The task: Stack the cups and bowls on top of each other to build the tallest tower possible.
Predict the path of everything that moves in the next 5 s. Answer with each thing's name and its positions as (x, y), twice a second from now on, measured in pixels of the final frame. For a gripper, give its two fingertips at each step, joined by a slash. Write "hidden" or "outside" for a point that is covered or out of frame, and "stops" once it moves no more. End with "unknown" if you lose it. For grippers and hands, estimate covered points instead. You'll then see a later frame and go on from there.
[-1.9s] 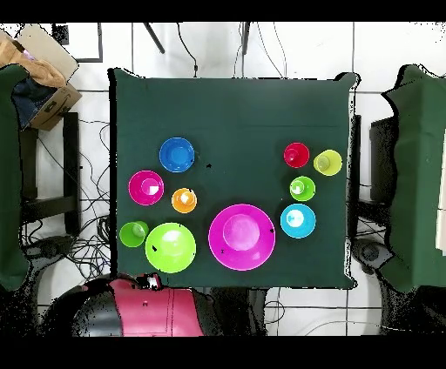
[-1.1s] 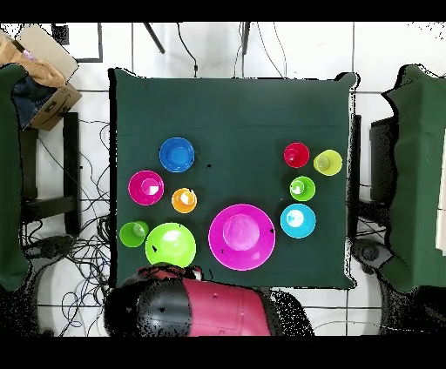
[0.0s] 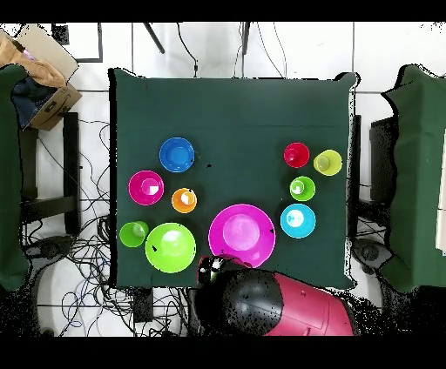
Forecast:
robot gripper: (213, 276)/(231, 269) (210, 275)/(228, 267) (212, 273)/(230, 265) (213, 272)/(231, 264) (216, 267)/(234, 258) (220, 265)/(238, 256) (219, 268)/(236, 259) (219, 269)/(236, 260) (220, 269)/(237, 260) (220, 267)/(238, 258) (226, 261)/(243, 251)

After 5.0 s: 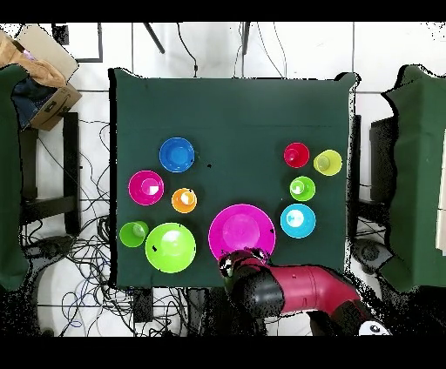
robot gripper: (226, 261)/(243, 251) (227, 254)/(245, 245) (228, 250)/(246, 242) (232, 252)/(249, 244) (244, 262)/(258, 252) (268, 259)/(278, 247) (270, 250)/(279, 237) (266, 233)/(275, 222) (266, 218)/(280, 205) (278, 207)/(294, 198) (289, 203)/(305, 191)

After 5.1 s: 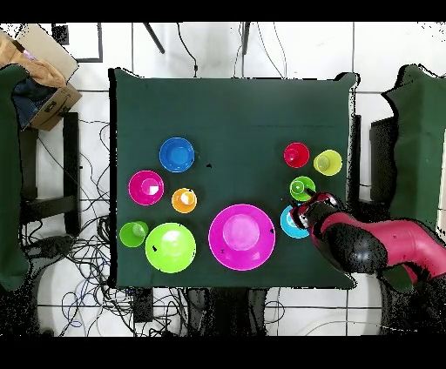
robot gripper: (291, 202)/(307, 189) (288, 196)/(305, 184) (286, 196)/(302, 184) (289, 198)/(305, 186) (288, 199)/(303, 186) (281, 200)/(296, 188) (281, 207)/(296, 195) (283, 209)/(296, 197) (280, 213)/(292, 200) (273, 216)/(282, 202) (264, 217)/(278, 205)

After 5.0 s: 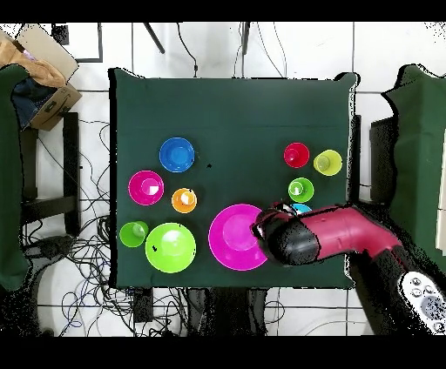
robot gripper: (264, 217)/(278, 205) (262, 221)/(276, 208) (275, 221)/(289, 208) (288, 212)/(303, 200) (291, 206)/(307, 194) (289, 207)/(305, 195) (289, 207)/(304, 195) (293, 206)/(309, 193) (298, 208)/(313, 196) stops

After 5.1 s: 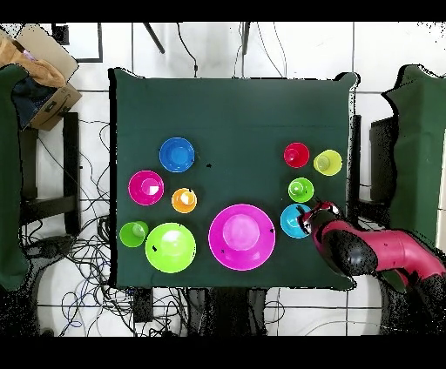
light green plastic cup: (300, 190) (300, 190) (300, 190) (300, 190) (300, 190) (300, 190) (299, 190) (297, 188) (289, 186) (283, 187) (285, 189)
robot gripper: (299, 209)/(314, 197) (294, 206)/(309, 194) (290, 204)/(306, 192) (284, 204)/(300, 192) (281, 205)/(297, 193) (281, 205)/(296, 193) (279, 202)/(295, 190) (277, 198)/(292, 186) (272, 198)/(286, 185) (270, 200)/(282, 187) (273, 202)/(286, 189)

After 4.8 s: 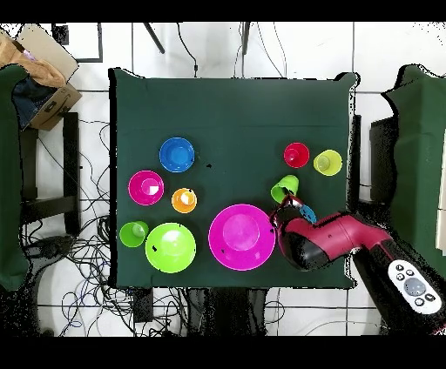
robot gripper: (272, 202)/(286, 189) (273, 202)/(287, 189) (273, 202)/(286, 190) (271, 202)/(285, 191) (271, 205)/(281, 195) (272, 206)/(281, 197) (273, 208)/(282, 199) (275, 209)/(286, 200) (275, 208)/(288, 199) (273, 204)/(286, 194) (274, 203)/(287, 192)

